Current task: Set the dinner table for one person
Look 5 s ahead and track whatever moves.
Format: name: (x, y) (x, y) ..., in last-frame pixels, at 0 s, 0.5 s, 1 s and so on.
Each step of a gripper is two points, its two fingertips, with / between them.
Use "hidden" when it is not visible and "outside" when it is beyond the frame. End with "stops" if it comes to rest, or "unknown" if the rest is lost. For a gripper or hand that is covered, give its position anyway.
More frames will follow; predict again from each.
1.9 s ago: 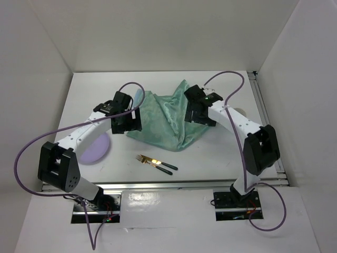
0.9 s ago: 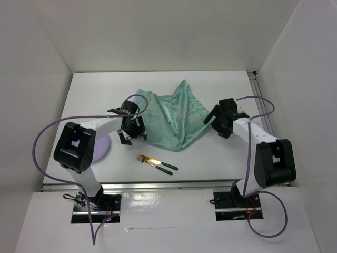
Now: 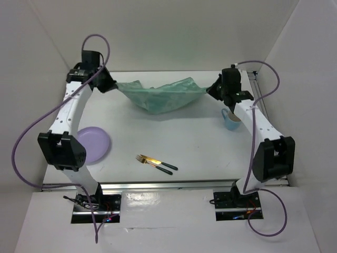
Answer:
green cloth placemat: (161, 95) (155, 97) (157, 109) (160, 117) (162, 120) (163, 120) (165, 120) stops
robot's left gripper: (116, 87)/(116, 87) (90, 73)/(90, 73) (94, 67)/(94, 67) (110, 90)/(121, 82) (122, 103)/(122, 103) (128, 124)/(128, 124) (132, 123)/(132, 123) (128, 112)/(131, 111) (92, 130)/(102, 123) (77, 160)/(84, 147) (74, 164)/(79, 153)
robot's right gripper: (208, 90)/(208, 90) (212, 70)/(212, 70) (211, 63)/(211, 63) (193, 83)/(205, 88) (192, 109)/(192, 109) (193, 125)/(193, 125) (198, 124)/(198, 124) (198, 122)/(200, 123) (192, 99)/(204, 102) (189, 111)/(202, 114) (187, 108)/(199, 110)

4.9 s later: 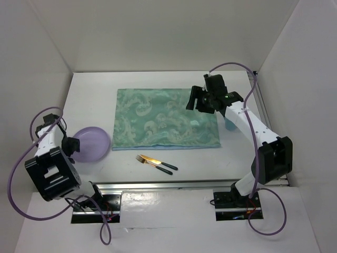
purple plate: (90, 145) (90, 142) (99, 125) (153, 101) (173, 112) (173, 116) stops
light blue mug: (233, 119) (233, 119) (233, 119) (233, 119) (233, 119) (233, 119) (233, 119) (233, 119) (232, 119) (222, 105) (208, 85)
robot's left gripper: (73, 163)/(78, 151) (80, 162)/(82, 157) (82, 134)/(82, 134) (140, 110)/(140, 110) (157, 117)/(157, 117) (155, 118)/(155, 118) (149, 118)/(156, 115) (141, 105)/(152, 101) (136, 107)/(147, 104) (134, 110)/(145, 106) (130, 109)/(140, 105)
robot's right gripper: (187, 108)/(199, 110) (187, 110)/(200, 113) (189, 109)/(203, 112) (199, 114)/(213, 117) (209, 120)/(225, 124) (215, 120)/(230, 125) (230, 119)/(243, 129) (237, 117)/(247, 127) (235, 116)/(242, 123) (238, 118)/(238, 118) (213, 82)/(213, 82)

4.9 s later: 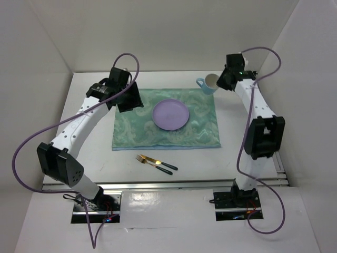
light blue mug: (209, 84) (203, 90) (202, 93) stops
gold knife with dark handle: (159, 162) (159, 162) (159, 162) (159, 162) (159, 162) (159, 162) (159, 162) (164, 159) (163, 151) (181, 138) (204, 128)
robot's left gripper: (132, 109)/(142, 105) (126, 110)/(136, 107) (128, 111)/(138, 108) (127, 115)/(137, 112) (115, 134)/(123, 130) (112, 134)/(120, 130) (112, 134)/(121, 130) (113, 134)/(121, 130) (115, 125)/(123, 121) (117, 127)/(125, 122) (138, 153)/(145, 149)
robot's right gripper: (220, 85)/(220, 86) (210, 91)/(211, 91) (209, 93)/(210, 93) (204, 78)/(219, 85) (173, 140)/(187, 135) (167, 169)/(175, 162) (166, 166)/(173, 161) (169, 164)/(170, 162) (170, 157)/(171, 156) (186, 148)/(189, 147) (204, 134)/(207, 135)

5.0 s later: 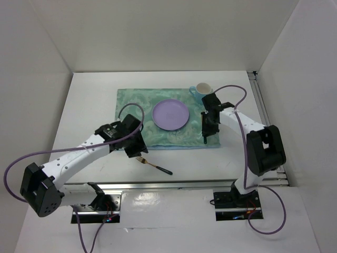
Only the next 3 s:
gold fork with dark handle: (154, 165) (154, 165) (154, 165) (157, 165) (145, 152) (136, 124) (136, 116)
robot's left gripper: (140, 154)/(147, 151) (147, 164)/(158, 159) (156, 171)/(166, 166) (161, 172)/(162, 172) (145, 149)/(145, 149) (133, 127)/(133, 127) (135, 124)/(135, 124)
robot's right gripper: (204, 135)/(206, 135) (199, 130)/(212, 131) (203, 121)/(218, 123) (204, 122)/(219, 124) (202, 124)/(217, 126) (203, 122)/(218, 124) (204, 123)/(220, 126)

